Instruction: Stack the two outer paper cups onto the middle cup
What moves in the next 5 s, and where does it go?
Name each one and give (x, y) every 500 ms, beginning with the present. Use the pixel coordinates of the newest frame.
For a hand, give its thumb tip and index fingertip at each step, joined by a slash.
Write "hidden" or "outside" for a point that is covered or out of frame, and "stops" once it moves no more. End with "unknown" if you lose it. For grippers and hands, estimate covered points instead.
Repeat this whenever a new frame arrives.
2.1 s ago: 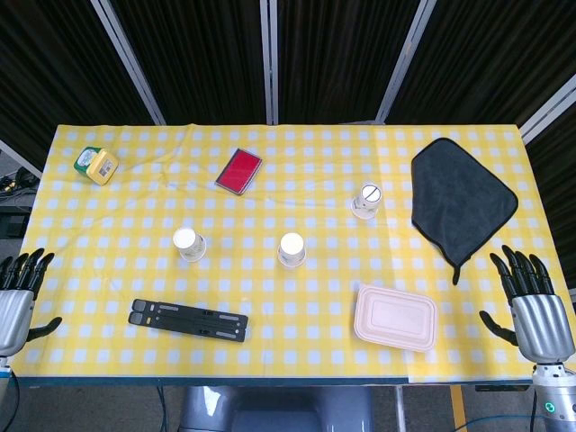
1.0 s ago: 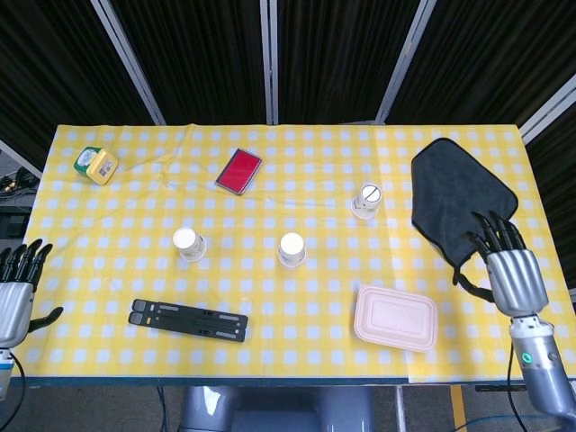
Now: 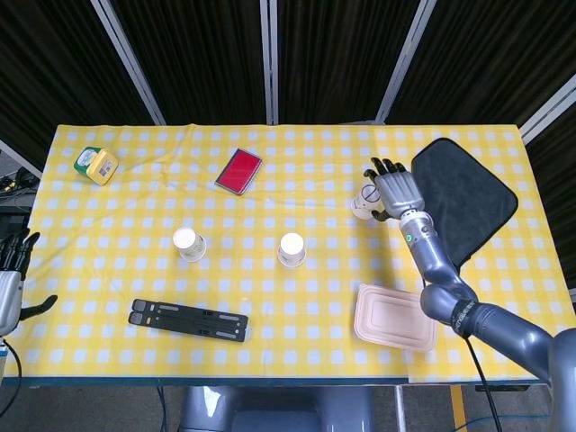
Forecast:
white paper cup with black line: (366, 201) (366, 201) (366, 202) (332, 203) (277, 229) (283, 234) (287, 240) (289, 246) stops
right robot hand: (373, 212)/(364, 175) (372, 210)/(365, 177) (370, 209)/(365, 185) (339, 210)/(332, 185) (288, 239)/(275, 213) (293, 243)/(279, 218) (295, 248)/(281, 223) (294, 253)/(281, 228) (294, 255)/(279, 231) (293, 259)/(271, 224) (324, 257)/(300, 209)

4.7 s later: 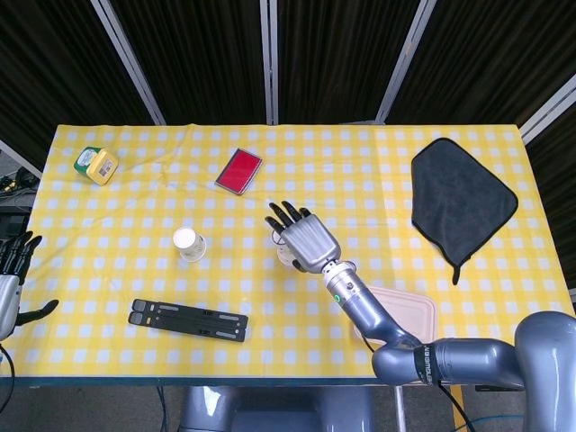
white paper cup with plain base: (189, 244) (189, 244) (189, 244) (189, 244) (189, 244) (189, 244) (194, 238) (224, 230) (273, 234) (287, 239) (292, 240)
left robot hand: (57, 301)/(40, 237) (59, 302)/(43, 238) (77, 290)/(69, 227) (100, 274)/(102, 216) (143, 249)/(156, 208) (171, 249)/(185, 216) (183, 247)/(195, 222) (212, 239)/(225, 214) (260, 242)/(275, 219) (274, 247)/(291, 224) (278, 247)/(296, 219)
right robot hand: (293, 262)/(266, 219) (344, 254)/(323, 203) (407, 273)/(400, 220) (458, 287)/(462, 232) (464, 284)/(469, 228) (467, 282)/(475, 226) (470, 281)/(479, 224) (473, 279)/(486, 222) (480, 276)/(495, 218) stops

